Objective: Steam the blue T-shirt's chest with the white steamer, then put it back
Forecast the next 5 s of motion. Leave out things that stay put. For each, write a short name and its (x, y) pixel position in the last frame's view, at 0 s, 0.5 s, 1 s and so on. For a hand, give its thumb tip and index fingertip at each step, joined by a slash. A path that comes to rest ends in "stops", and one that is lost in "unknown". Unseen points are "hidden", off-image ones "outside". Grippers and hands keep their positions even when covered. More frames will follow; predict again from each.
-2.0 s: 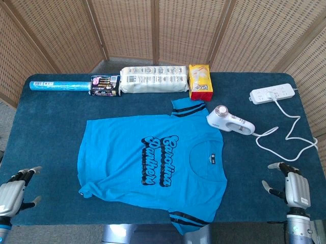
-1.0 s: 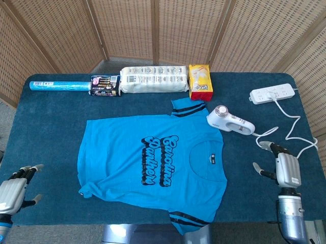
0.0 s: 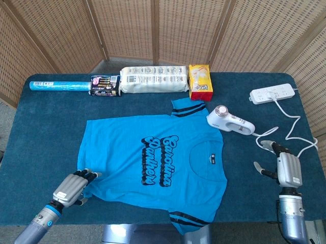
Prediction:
white handheld steamer: (229, 121) (229, 121) (229, 121) (229, 121) (229, 121) (229, 121) (230, 121) (230, 120) (228, 117) (224, 115) (227, 114)
left robot hand: (87, 199)/(101, 174) (95, 189)/(104, 180) (101, 184)/(107, 180) (101, 185)/(107, 180) (101, 185)/(107, 180) (101, 186)/(107, 181) (101, 186)/(107, 181) (101, 185)/(106, 180) (100, 185)/(105, 180) stops
right robot hand: (255, 162)/(261, 142) (252, 161)/(258, 141) (246, 150)/(252, 130) (240, 136)/(244, 114) (236, 130)/(240, 106) (234, 131)/(239, 107) (236, 129)/(241, 107) (240, 127)/(245, 110) (238, 125)/(243, 112) (233, 123)/(237, 110) (236, 122)/(241, 109)

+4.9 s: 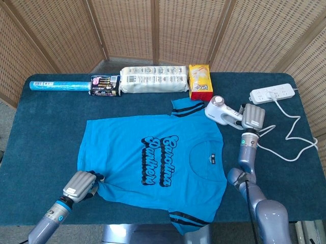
white handheld steamer: (226, 114) (227, 114) (220, 117) (209, 131) (206, 140) (204, 142) (198, 140) (199, 140) (202, 141) (191, 143) (191, 144)
right robot hand: (235, 121)/(240, 108) (237, 123)/(242, 109) (231, 126)/(236, 113) (222, 139)/(225, 125) (219, 148)/(220, 133) (216, 148)/(217, 133) (209, 146)/(210, 131) (209, 146)/(210, 131) (212, 148)/(213, 132) (202, 149)/(203, 133) (202, 150)/(203, 135)

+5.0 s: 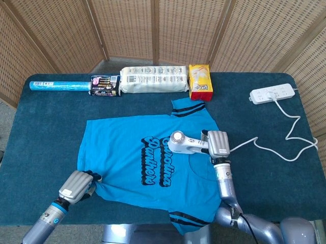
white handheld steamer: (191, 144) (195, 146) (182, 151) (179, 156) (184, 155) (180, 156) (181, 156) (189, 151) (186, 149) (184, 155) (186, 160)
right robot hand: (202, 150)/(203, 135) (206, 152)/(207, 137) (193, 157)/(194, 141) (190, 161)/(190, 145) (195, 162)/(195, 146) (192, 162)/(191, 147) (192, 162)/(192, 147) (201, 158)/(201, 143) (197, 157)/(197, 142) (195, 161)/(194, 146) (197, 166)/(196, 151)

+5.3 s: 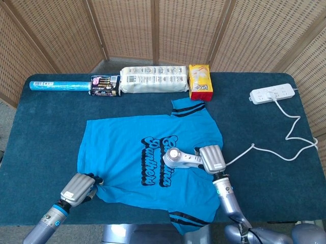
white handheld steamer: (186, 159) (189, 152) (183, 157) (190, 152) (207, 135) (222, 118) (230, 112) (229, 114) stops
right robot hand: (198, 166)/(197, 151) (200, 160)/(198, 145) (195, 164)/(192, 149) (201, 158)/(199, 144) (216, 144)/(219, 130) (230, 129)/(235, 115) (236, 124)/(241, 111) (234, 125)/(240, 113) (234, 126)/(240, 113) (235, 126)/(242, 112) (235, 126)/(246, 103)

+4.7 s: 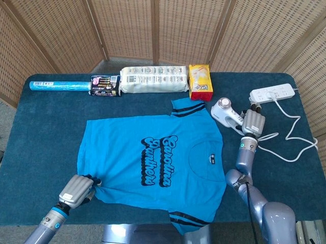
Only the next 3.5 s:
left robot hand: (95, 190)/(100, 184) (95, 189)/(100, 184) (95, 189)/(100, 183) (93, 194)/(99, 185) (88, 201)/(100, 181) (77, 201)/(90, 169) (52, 196)/(59, 167) (29, 199)/(30, 173)
right robot hand: (236, 127)/(243, 112) (234, 126)/(248, 98) (234, 126)/(248, 96) (230, 126)/(245, 94) (230, 129)/(244, 97) (239, 139)/(254, 107) (251, 154)/(263, 130) (264, 168)/(273, 149)

